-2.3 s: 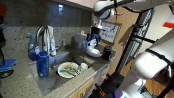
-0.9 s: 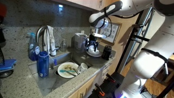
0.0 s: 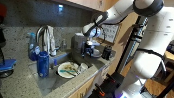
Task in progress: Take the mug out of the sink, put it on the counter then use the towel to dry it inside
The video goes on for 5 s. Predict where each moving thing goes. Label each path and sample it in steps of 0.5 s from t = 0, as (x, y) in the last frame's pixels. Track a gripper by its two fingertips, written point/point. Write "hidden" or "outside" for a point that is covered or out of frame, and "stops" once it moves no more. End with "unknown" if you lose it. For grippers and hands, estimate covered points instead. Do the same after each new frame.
white mug with letter S: (82, 68) (82, 68) (82, 68) (82, 68) (82, 68) (82, 68) (82, 68) (83, 68) (83, 68) (83, 65) (83, 59)
gripper: (90, 58)/(84, 58) (89, 59)/(83, 60) (89, 62)/(82, 63) (90, 65)/(83, 66) (90, 65)/(83, 67) (88, 64)/(82, 66) (85, 65)/(79, 66) (82, 66)/(79, 67) (81, 67)/(80, 68) (81, 65)/(80, 66) (81, 57)/(80, 57)

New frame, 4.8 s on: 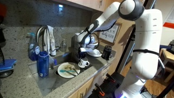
white mug with letter S: (83, 63) (85, 56) (88, 55) (92, 57) (96, 59) (99, 59) (100, 59) (99, 60) (98, 59) stops
gripper: (81, 61)/(80, 61) (82, 53)/(81, 53) (85, 53)/(84, 53) (89, 55)/(88, 55) (92, 57)/(91, 57) (97, 57)/(96, 57) (98, 57)/(97, 57) (97, 58)/(96, 58) (96, 58)/(95, 58) (97, 56)/(92, 56) (97, 54)/(91, 54)

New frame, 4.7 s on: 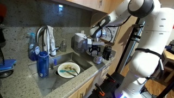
gripper: (97, 55)/(92, 56) (96, 52)/(89, 52) (87, 49)/(81, 49) (81, 50)/(75, 50) (81, 50)/(75, 50) (77, 48)/(72, 49) (68, 49)/(65, 51) (63, 49)/(59, 50) (59, 48)/(56, 51) (56, 49)/(54, 51) (55, 51)/(55, 51)

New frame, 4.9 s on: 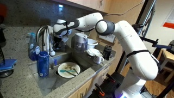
white towel with dark stripes: (49, 41) (49, 41) (48, 41) (48, 41) (48, 41) (49, 41) (49, 41) (51, 41) (52, 41) (54, 42) (58, 42)
gripper: (55, 51)/(55, 51) (55, 51)/(54, 52) (55, 47)/(52, 49) (55, 47)/(52, 49) (53, 49)/(53, 49) (53, 49)/(53, 49) (55, 49)/(55, 49) (59, 44)/(59, 44) (61, 43)/(61, 43) (67, 42)/(67, 42) (74, 42)/(74, 42)

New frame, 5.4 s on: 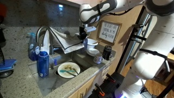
white towel with dark stripes: (63, 42) (66, 45) (70, 47) (74, 48) (86, 48) (100, 51) (105, 54) (108, 56) (105, 57) (101, 57) (100, 58)
gripper: (82, 43)/(82, 43) (89, 43)/(88, 44) (88, 44)/(88, 44) (89, 42)/(89, 42) (99, 35)/(99, 35) (113, 34)/(113, 34) (121, 38)/(121, 38) (120, 43)/(120, 43) (116, 43)/(116, 43) (109, 42)/(109, 42) (103, 44)/(103, 44)

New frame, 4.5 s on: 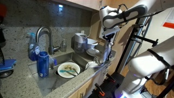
white towel with dark stripes: (101, 57) (100, 58) (99, 59) (98, 60) (98, 61) (98, 61) (98, 61) (98, 61) stops
gripper: (110, 42)/(109, 42) (104, 44)/(104, 44) (103, 46)/(102, 46) (103, 49)/(103, 49) (104, 51)/(103, 51) (106, 52)/(106, 52) (105, 51)/(104, 52) (102, 54)/(102, 54) (101, 56)/(101, 56) (101, 56)/(101, 56) (102, 58)/(102, 58)

